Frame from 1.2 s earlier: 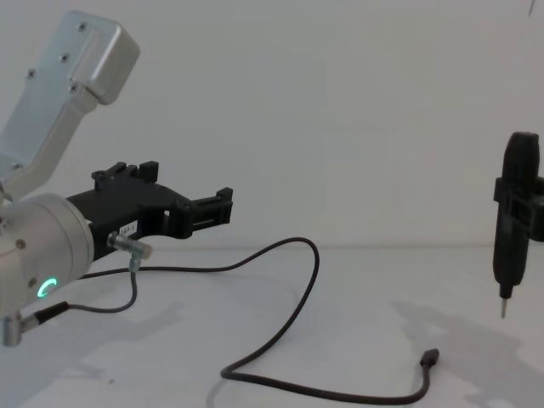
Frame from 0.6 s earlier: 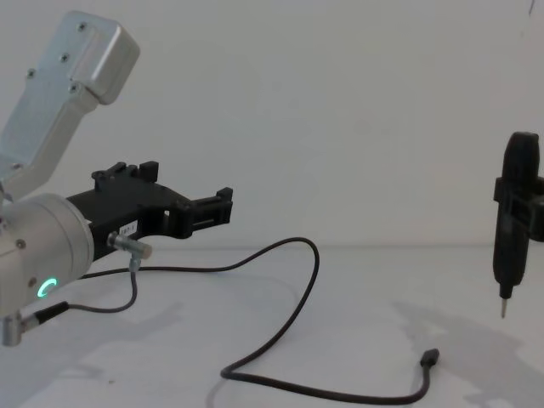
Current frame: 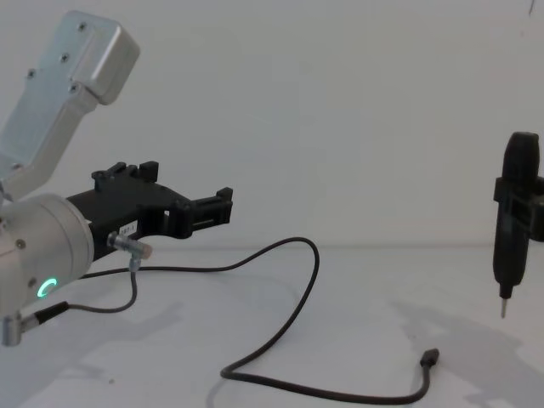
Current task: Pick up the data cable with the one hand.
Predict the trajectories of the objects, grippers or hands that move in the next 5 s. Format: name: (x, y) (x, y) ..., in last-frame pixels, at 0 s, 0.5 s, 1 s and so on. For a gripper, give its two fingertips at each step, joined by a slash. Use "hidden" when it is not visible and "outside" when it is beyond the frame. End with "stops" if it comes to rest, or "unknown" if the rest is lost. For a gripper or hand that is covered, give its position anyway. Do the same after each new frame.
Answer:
left gripper: (152, 169)/(227, 196) (158, 170)/(232, 198) (171, 173)/(243, 203) (201, 183)/(268, 223) (232, 197)/(289, 251) (268, 236)/(311, 311) (304, 275)/(333, 372) (335, 300)/(365, 406) (350, 309)/(399, 406) (357, 325)/(412, 406) (372, 340)/(422, 406)

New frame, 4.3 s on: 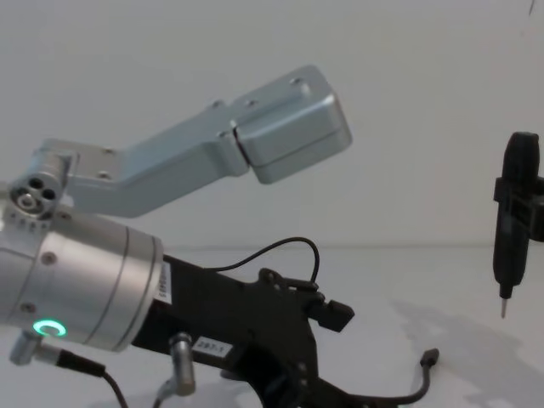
black data cable: (280, 318) (280, 318) (280, 318) (270, 312) (271, 310) (268, 302) (252, 284) (244, 266) (240, 257) stops
black voltage tester pen: (515, 216) (515, 216) (515, 216) (515, 216) (515, 216) (523, 170) (540, 122) (528, 103) (506, 89) (491, 88) (481, 94)
left gripper: (350, 319)/(408, 406) (366, 334)/(418, 406) (382, 349)/(428, 406) (397, 364)/(413, 390) (400, 366)/(407, 380) (402, 340)/(409, 354) (391, 288)/(397, 303) (380, 244)/(385, 259) (375, 226)/(380, 241) (374, 221)/(379, 236) (374, 219)/(379, 235)
right gripper: (497, 190)/(521, 184) (497, 190)/(521, 184) (497, 190)/(521, 184) (497, 190)/(521, 184) (497, 190)/(521, 184) (507, 142)/(530, 140) (533, 82)/(542, 87) (519, 68)/(537, 73) (497, 54)/(516, 60) (481, 54)/(500, 59) (471, 61)/(490, 66)

